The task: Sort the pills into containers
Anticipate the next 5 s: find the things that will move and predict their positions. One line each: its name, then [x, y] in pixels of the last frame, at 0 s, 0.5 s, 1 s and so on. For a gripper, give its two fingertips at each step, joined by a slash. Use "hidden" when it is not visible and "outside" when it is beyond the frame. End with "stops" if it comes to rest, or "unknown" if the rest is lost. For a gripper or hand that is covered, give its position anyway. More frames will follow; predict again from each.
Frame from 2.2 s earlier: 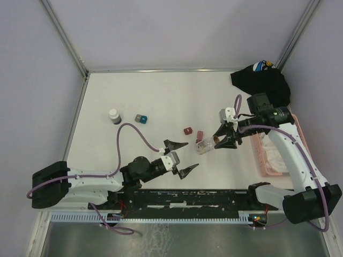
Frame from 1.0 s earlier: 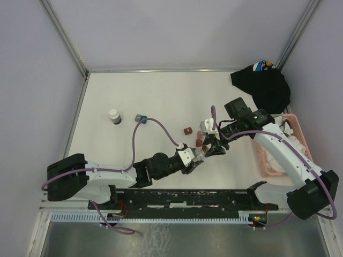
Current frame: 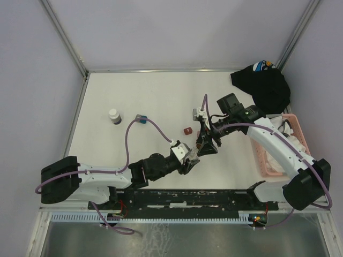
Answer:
clear pill bottle: [192, 155] [192, 155] [193, 155] [194, 159] [194, 162] [191, 158] [189, 156] [189, 157] [188, 158] [193, 164] [190, 161]
gold bottle cap: [199, 147] [198, 147] [199, 148] [201, 153] [202, 156] [198, 151] [196, 148] [195, 149] [195, 151] [200, 158] [197, 156]
robot's left gripper: [193, 150]/[199, 159] [192, 150]/[199, 159] [193, 150]/[200, 159] [197, 159]/[200, 169] [195, 161]/[198, 171] [190, 154]/[196, 163] [188, 152]/[194, 161] [189, 153]/[194, 162] [188, 154]/[194, 163] [195, 162]/[198, 172] [190, 158]/[194, 168]
robot's right gripper: [197, 155]/[196, 144] [196, 155]/[195, 145] [196, 153]/[196, 146] [201, 162]/[197, 154] [204, 167]/[196, 147] [198, 158]/[195, 142] [196, 157]/[195, 146] [195, 155]/[194, 147] [194, 155]/[193, 148] [203, 165]/[198, 156] [203, 163]/[196, 145]

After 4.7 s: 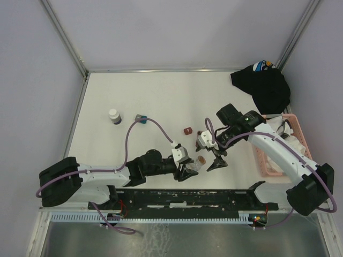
clear pill bottle: [193, 165] [187, 157] [186, 157] [186, 157] [186, 158] [188, 164] [190, 169] [191, 170] [189, 166] [187, 163] [186, 160]
gold bottle cap: [201, 160] [194, 151] [193, 149] [192, 149] [193, 151] [196, 158] [199, 164] [200, 164] [197, 160] [195, 156] [193, 153]
robot's left gripper: [195, 162]/[198, 172] [189, 155]/[193, 164] [187, 153]/[193, 162] [187, 153]/[193, 162] [187, 153]/[193, 162] [191, 162]/[194, 172] [194, 167]/[194, 177] [194, 167]/[195, 177] [193, 166]/[194, 176] [187, 155]/[192, 165] [185, 154]/[190, 163]
robot's right gripper: [207, 170]/[196, 152] [199, 161]/[196, 145] [194, 157]/[193, 143] [192, 157]/[192, 145] [192, 155]/[192, 148] [198, 164]/[194, 155] [201, 168]/[196, 160] [202, 169]/[196, 161] [207, 174]/[195, 154] [195, 158]/[192, 144] [190, 158]/[191, 146]

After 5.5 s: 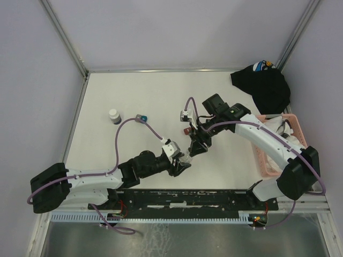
clear pill bottle: [185, 157] [187, 163] [188, 168] [184, 166] [178, 162] [175, 161] stops
gold bottle cap: [191, 150] [195, 156] [200, 161] hidden hidden [227, 139] stops
robot's left gripper: [185, 154]/[190, 163] [186, 158]/[191, 167] [189, 166]/[191, 175] [186, 164]/[189, 174] [179, 158]/[183, 168] [177, 158]/[181, 167] stops
robot's right gripper: [190, 155]/[191, 148] [192, 159]/[190, 152] [200, 166]/[195, 158] [204, 162]/[200, 154] [217, 141]/[220, 135] [224, 142]/[229, 137] [218, 137]/[222, 132] [209, 142]/[209, 142] [204, 142]/[204, 142] [202, 141]/[202, 141] [202, 140]/[202, 140]

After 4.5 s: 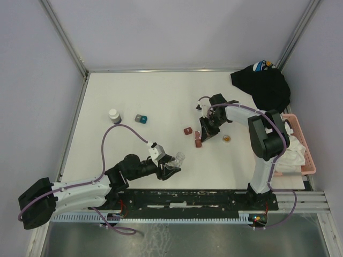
clear pill bottle: [174, 161] [175, 162] [172, 144] [168, 127] [168, 119] [179, 143] [182, 142] hidden hidden hidden hidden
robot's left gripper: [176, 159]/[181, 168] [176, 159]/[181, 168] [177, 159]/[181, 168] [174, 114]/[180, 124] [182, 125]/[185, 136] [179, 142]/[183, 151] [178, 145]/[183, 153] [182, 142]/[186, 150] [184, 141]/[188, 149] stops
robot's right gripper: [202, 141]/[202, 141] [202, 139]/[202, 139] [205, 139]/[205, 139] [218, 118]/[219, 117] [219, 118]/[220, 117] [220, 122]/[222, 121] [225, 125]/[227, 123] [236, 122]/[240, 119] [246, 120]/[249, 118] stops

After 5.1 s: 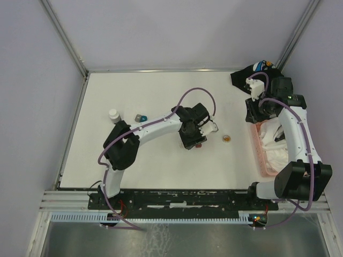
clear pill bottle: hidden [188, 141] [188, 141] [187, 141] [187, 141] [187, 141] [187, 142] [184, 146] [177, 154] [171, 158] [170, 159]
small yellow pill: hidden hidden hidden [227, 150] [247, 155] [256, 156] stops
robot's left gripper: [186, 140]/[189, 149] [185, 140]/[188, 149] [185, 140]/[188, 148] [185, 140]/[188, 148] [184, 141]/[187, 150] [184, 140]/[187, 149] [185, 140]/[188, 150] [180, 144]/[183, 153] [177, 150]/[182, 159] [171, 154]/[176, 164] [171, 156]/[176, 165]
robot's right gripper: [247, 120]/[251, 118] [247, 120]/[251, 118] [247, 120]/[251, 118] [247, 120]/[251, 118] [247, 120]/[251, 118] [246, 120]/[251, 118] [246, 121]/[250, 119] [244, 121]/[248, 118] [229, 141]/[231, 126] [227, 147]/[220, 129] [227, 143]/[222, 129]

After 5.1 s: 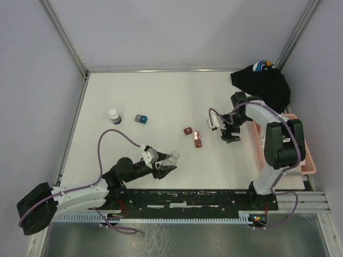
clear pill bottle: [170, 160] [170, 159] [170, 160] [175, 164] [184, 160] [185, 158] [184, 159] [184, 160] [181, 157] [177, 152] [179, 155]
gold bottle cap: hidden hidden hidden [212, 131] [199, 144] [194, 150] [192, 153] [192, 154] [188, 151] [184, 145] [185, 149]
robot's left gripper: [172, 156]/[176, 165] [172, 155]/[176, 165] [171, 155]/[176, 164] [177, 162]/[180, 171] [186, 156]/[189, 166] [187, 155]/[189, 166] [187, 156]/[189, 166] [187, 158]/[189, 168] [182, 153]/[186, 163] [177, 147]/[183, 155] [180, 150]/[184, 160]
robot's right gripper: [228, 143]/[223, 128] [229, 146]/[225, 135] [227, 144]/[225, 137] [211, 135]/[209, 127] [197, 150]/[194, 141] [194, 157]/[190, 148] [193, 158]/[189, 150] [193, 160]/[188, 152] [188, 156]/[186, 148] [180, 148]/[182, 141] [191, 149]/[189, 130]

